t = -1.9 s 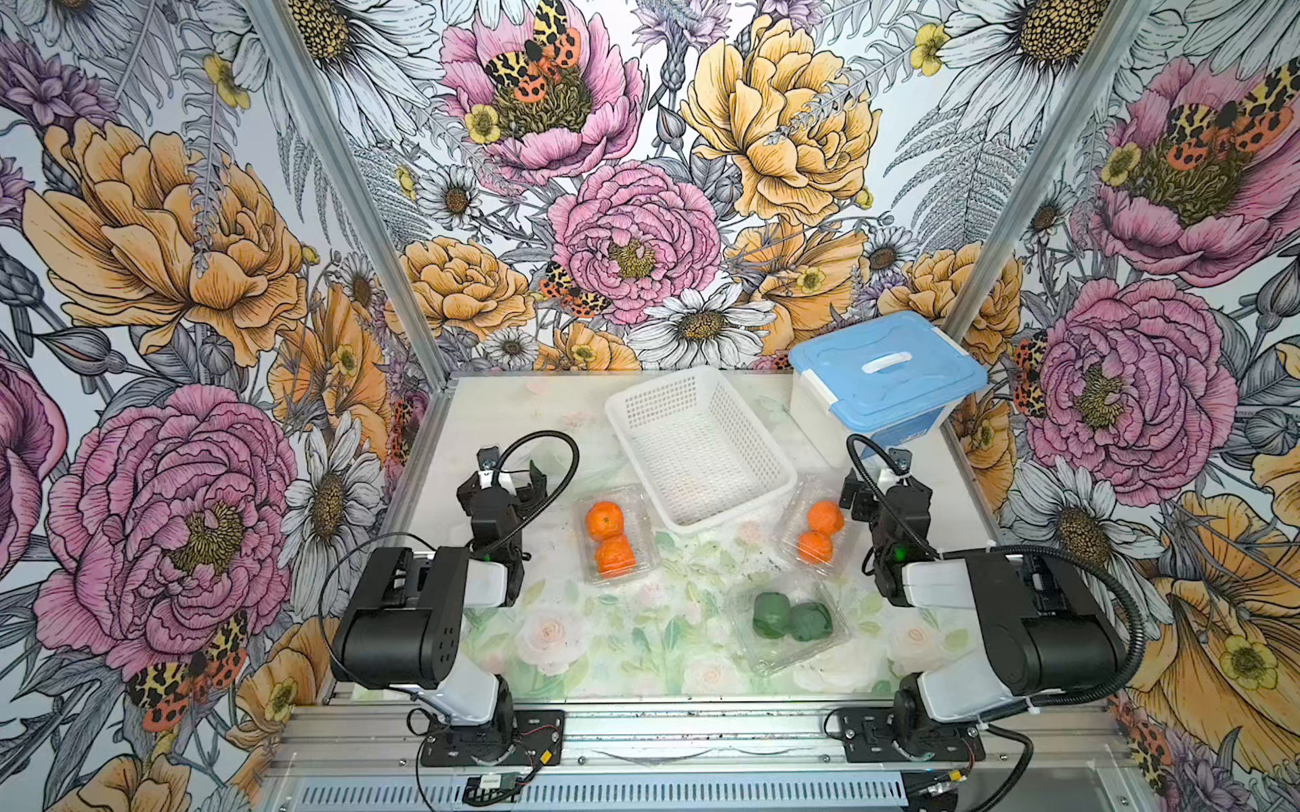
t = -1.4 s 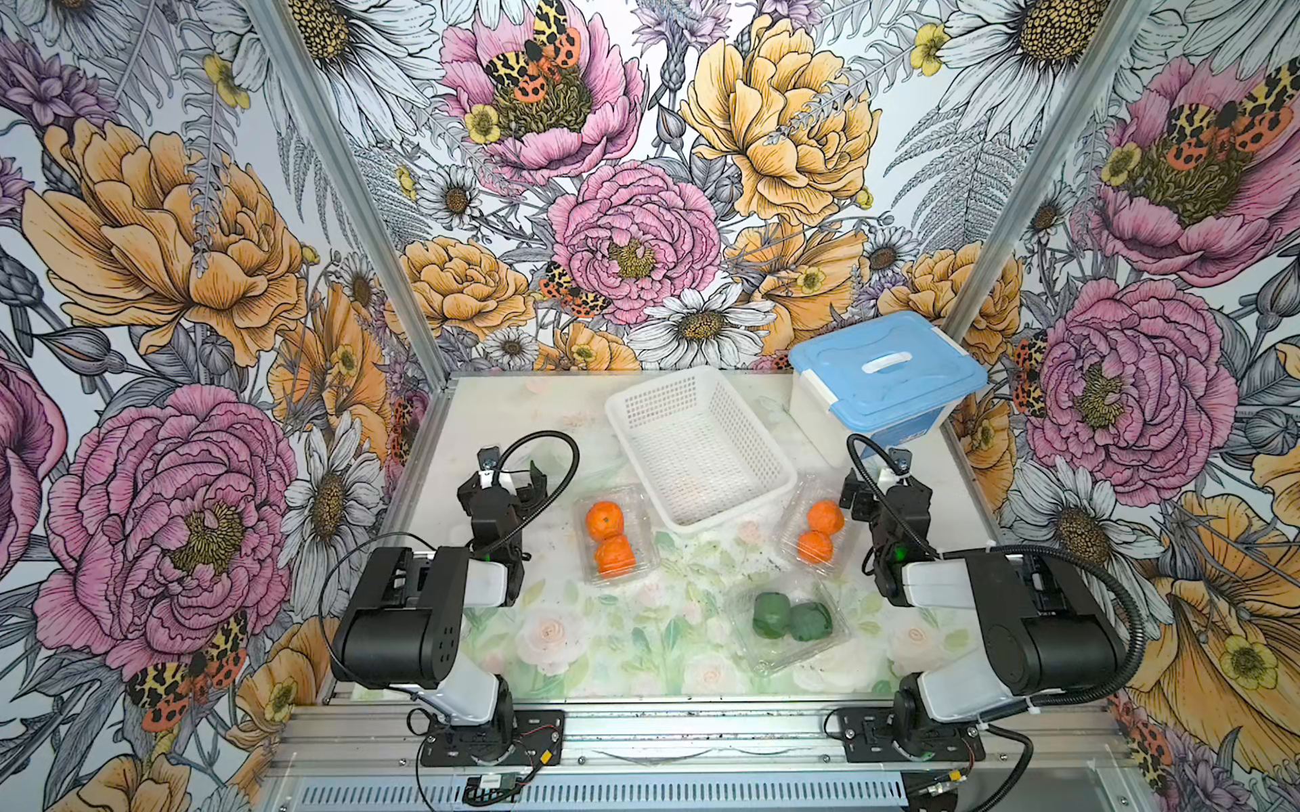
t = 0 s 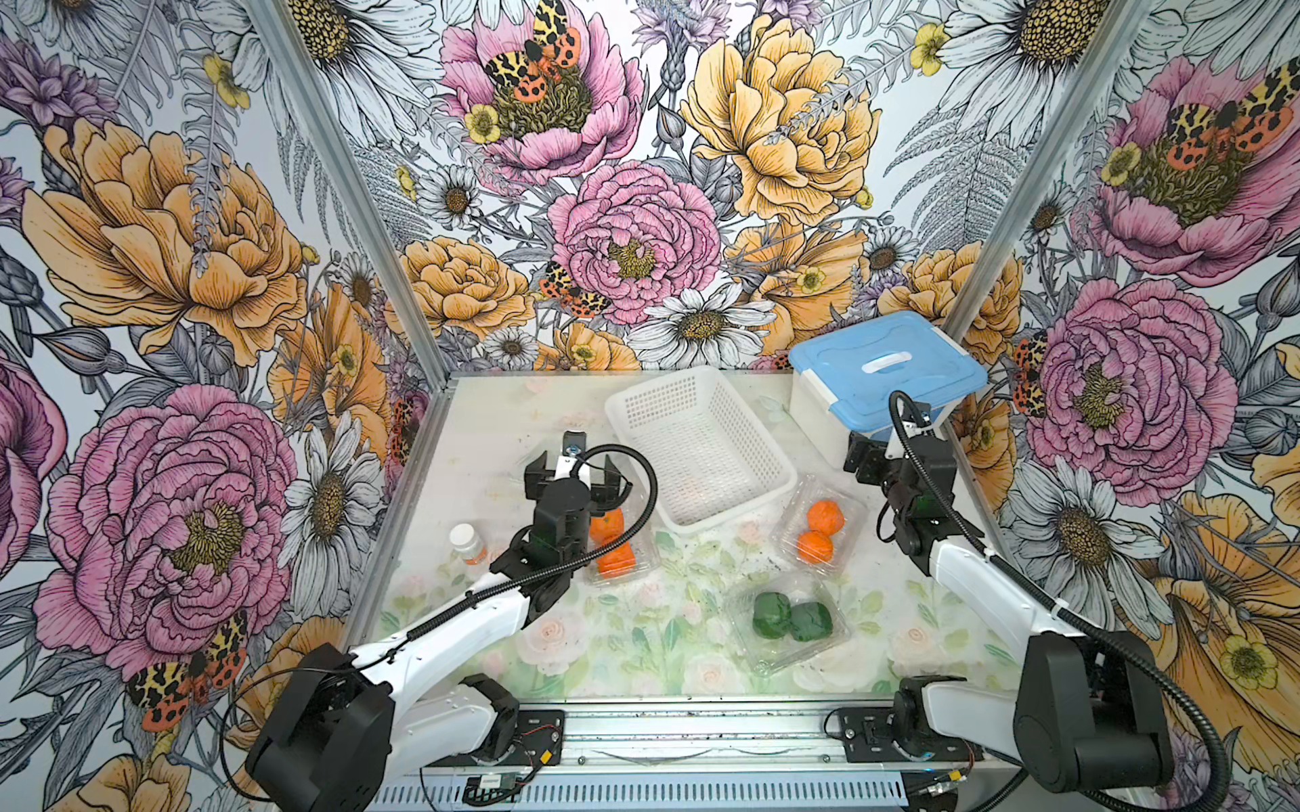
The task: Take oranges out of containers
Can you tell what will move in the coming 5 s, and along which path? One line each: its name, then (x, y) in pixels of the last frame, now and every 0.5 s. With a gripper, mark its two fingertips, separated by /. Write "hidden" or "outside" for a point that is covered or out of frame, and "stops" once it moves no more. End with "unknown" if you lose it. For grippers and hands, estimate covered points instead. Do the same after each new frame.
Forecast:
white plastic basket: (699, 449) (700, 448) (717, 437) (725, 428) stops
robot's left gripper: (548, 454)/(606, 458) (627, 475)/(679, 487) (633, 437)/(669, 437) (645, 395)/(672, 396) (615, 407)/(664, 418) (544, 518)/(587, 513) (546, 541)/(574, 532) (553, 534)/(573, 527) (574, 492)/(593, 487) (592, 472)/(625, 472) (578, 507)/(613, 505)
robot's right gripper: (852, 434)/(899, 442) (808, 475)/(845, 479) (806, 490)/(839, 496) (806, 491)/(838, 497) (768, 507)/(800, 504) (703, 529)/(726, 521) (669, 530)/(691, 523) (657, 537)/(676, 529) (657, 541)/(674, 534) (664, 548)/(671, 545) (669, 549)/(676, 548)

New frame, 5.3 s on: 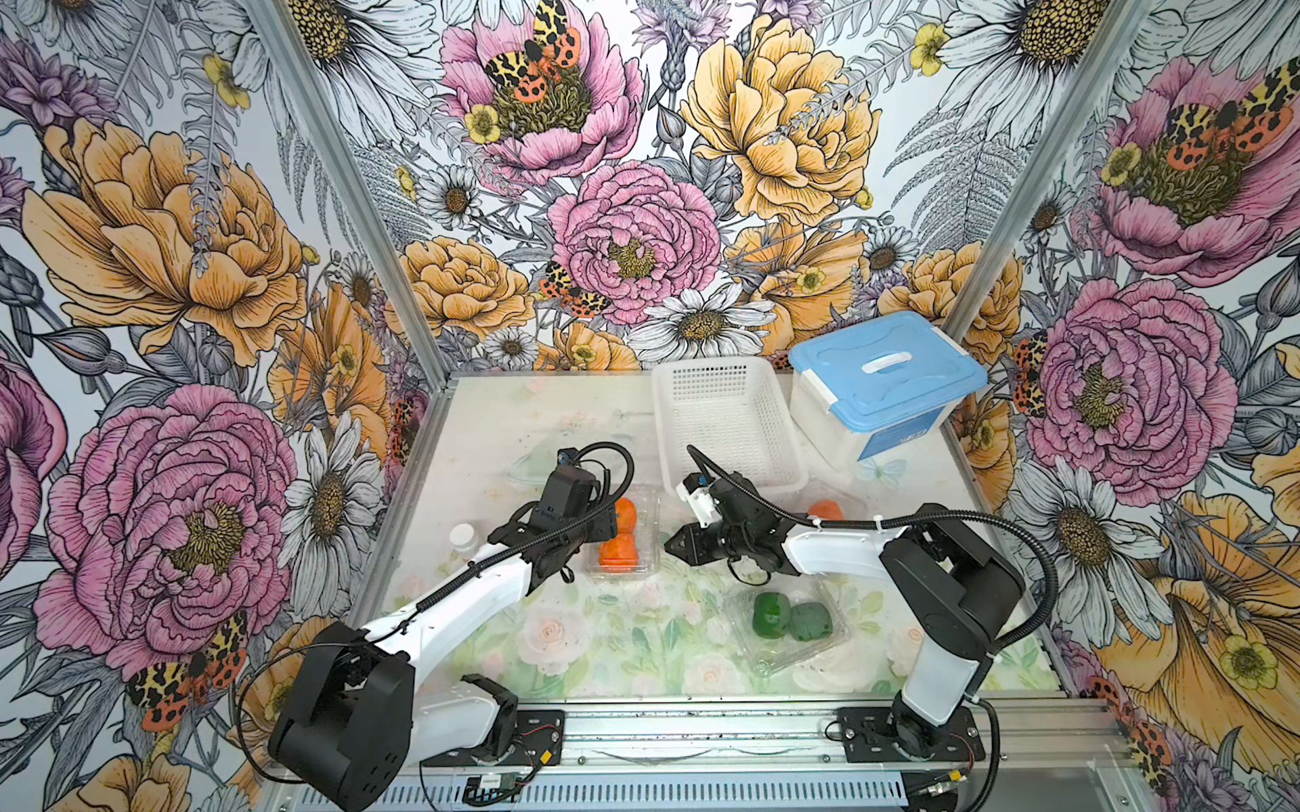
robot's left gripper: (577, 511)/(613, 507) (569, 519)/(607, 513) (566, 523)/(606, 515) (575, 525)/(615, 517) (581, 523)/(622, 515) (589, 524)/(630, 516) (584, 522)/(625, 514) (581, 507)/(624, 499) (600, 506)/(643, 500) (619, 510)/(660, 507) (620, 510)/(658, 509)
robot's right gripper: (666, 547)/(673, 545) (657, 543)/(663, 542) (647, 542)/(653, 540) (644, 540)/(650, 539) (643, 540)/(650, 539) (643, 538)/(649, 538) (648, 537)/(648, 537) (656, 535)/(657, 535) stops

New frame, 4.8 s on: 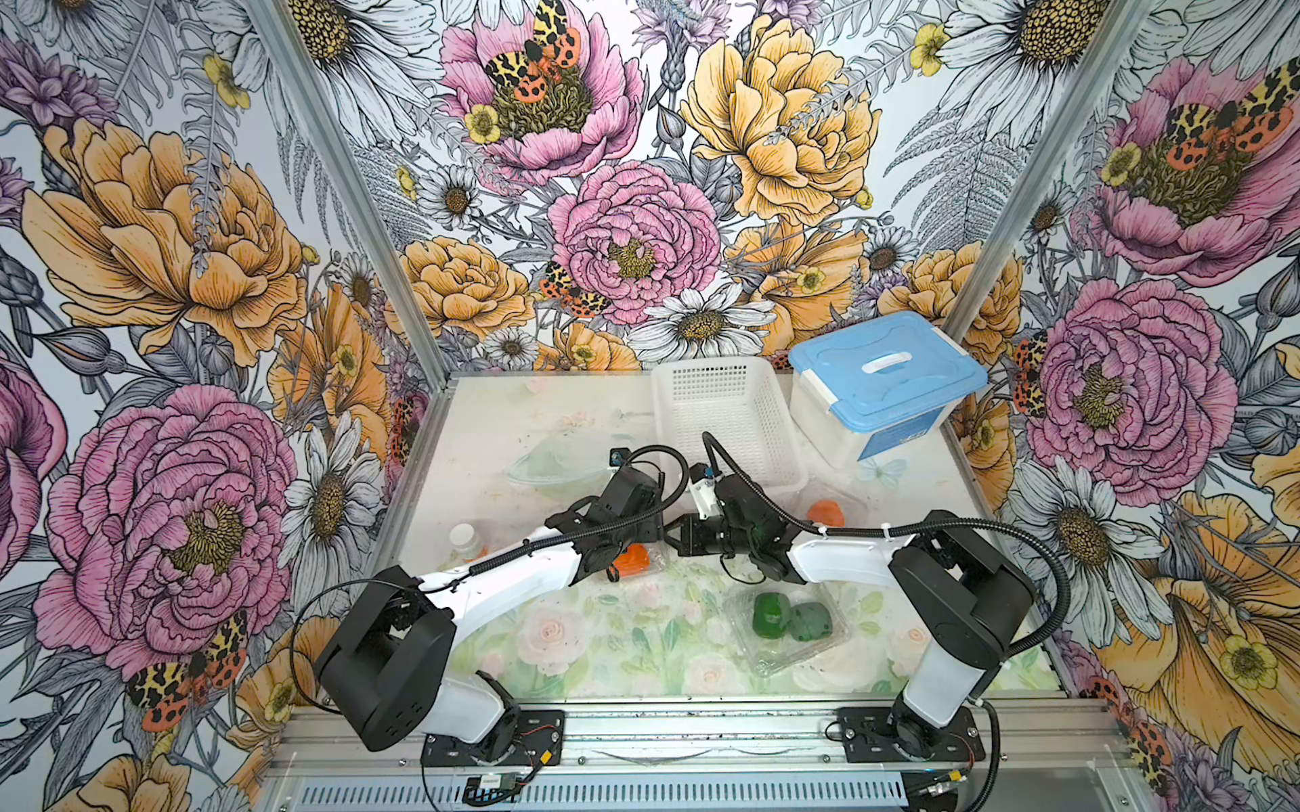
robot's left gripper: (621, 510)/(658, 509) (621, 512)/(661, 512) (627, 514)/(665, 515) (634, 514)/(661, 516) (634, 514)/(659, 516) (626, 521)/(659, 525) (636, 522)/(662, 526) (650, 524)/(652, 525) (642, 516)/(644, 516) (622, 520)/(623, 520) (574, 513)/(575, 512)

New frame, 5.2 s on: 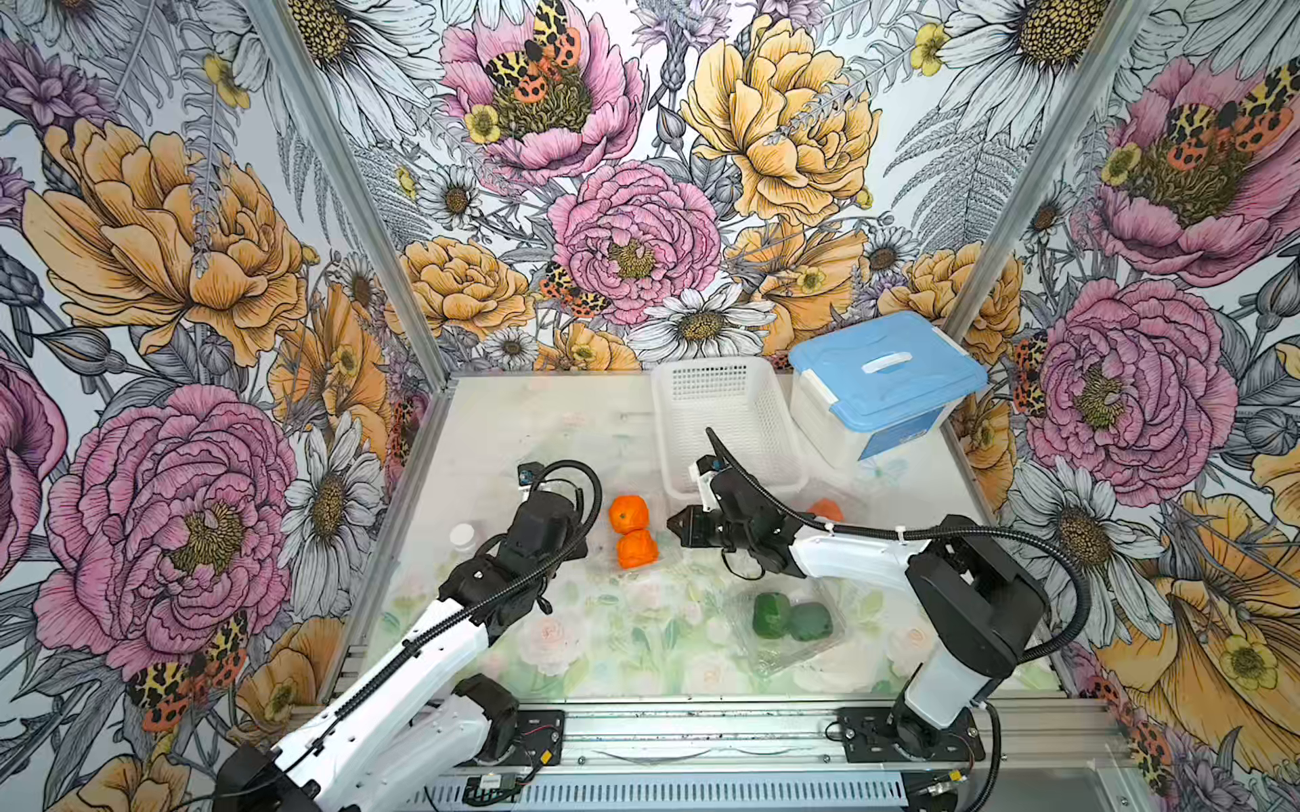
orange: (628, 514) (636, 516) (636, 516) (636, 516) (636, 516) (636, 516) (636, 516) (636, 516) (638, 514) (640, 510) (666, 463)
robot's left gripper: (557, 517)/(570, 515) (521, 517)/(571, 506) (534, 528)/(583, 519) (537, 536)/(587, 531) (551, 531)/(601, 538) stops
robot's right gripper: (670, 522)/(673, 522) (673, 517)/(690, 519) (673, 513)/(698, 512) (677, 517)/(705, 512) (649, 509)/(675, 501) (628, 522)/(657, 510) (624, 521)/(655, 508) (628, 516)/(658, 503) (624, 514)/(654, 502) (632, 511)/(655, 502) (638, 472)/(661, 465)

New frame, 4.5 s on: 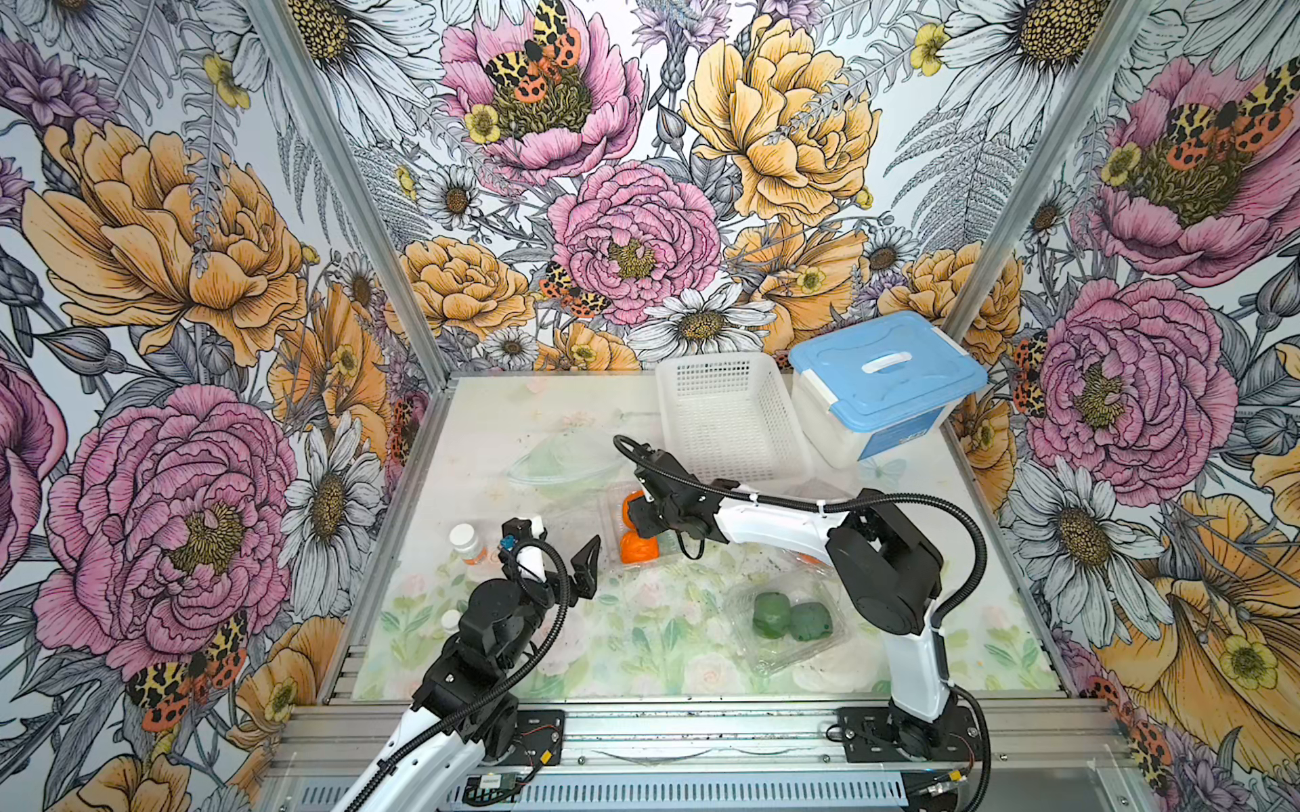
orange: (640, 510) (666, 463) (694, 447) (709, 457) (741, 418) stops
robot's right gripper: (632, 511)/(655, 502) (638, 472)/(661, 465) (693, 432)/(717, 430) (700, 432)/(736, 431) (666, 473)/(701, 460) (632, 522)/(662, 503) (629, 540)/(658, 522) stops

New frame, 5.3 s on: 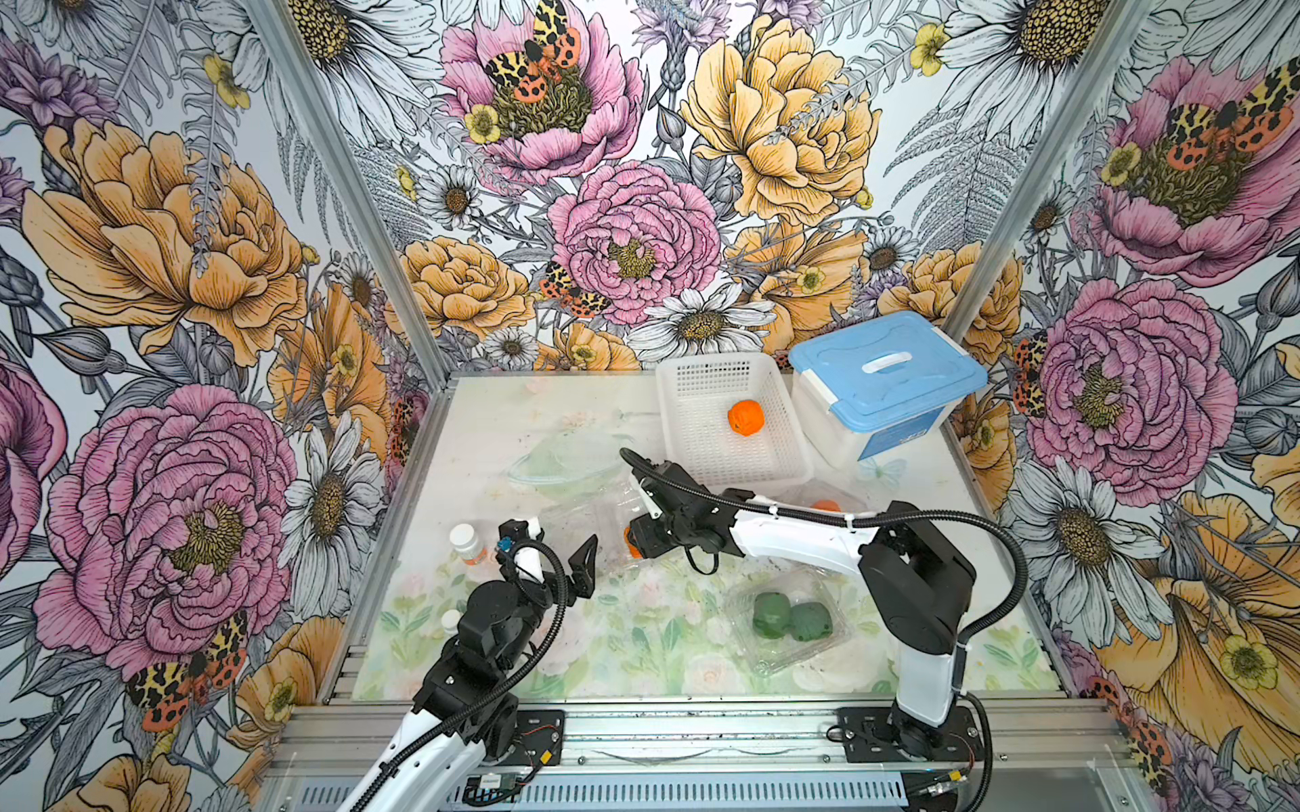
clear clamshell container: (611, 526) (611, 532) (611, 534) (611, 534) (611, 534) (608, 541) (607, 543) (607, 542) (602, 521) (604, 458) (596, 436)
orange: (644, 540) (686, 473) (728, 443) (736, 452) (720, 440) (706, 430) stops
robot's left gripper: (543, 531)/(594, 538) (543, 531)/(594, 538) (543, 531)/(594, 538) (544, 531)/(595, 538) (545, 535)/(595, 538) (561, 510)/(612, 504) (583, 480)/(623, 476) (605, 481)/(631, 482) (605, 467)/(615, 468) (563, 407)/(574, 406) (542, 395)/(581, 396)
robot's right gripper: (632, 535)/(656, 524) (664, 469)/(688, 463) (727, 429)/(750, 430) (732, 425)/(762, 427) (729, 428)/(762, 429) (727, 479)/(759, 473) (743, 510)/(775, 501) (749, 511)/(782, 503) (753, 506)/(788, 499) (763, 501)/(799, 495) (765, 503)/(803, 498)

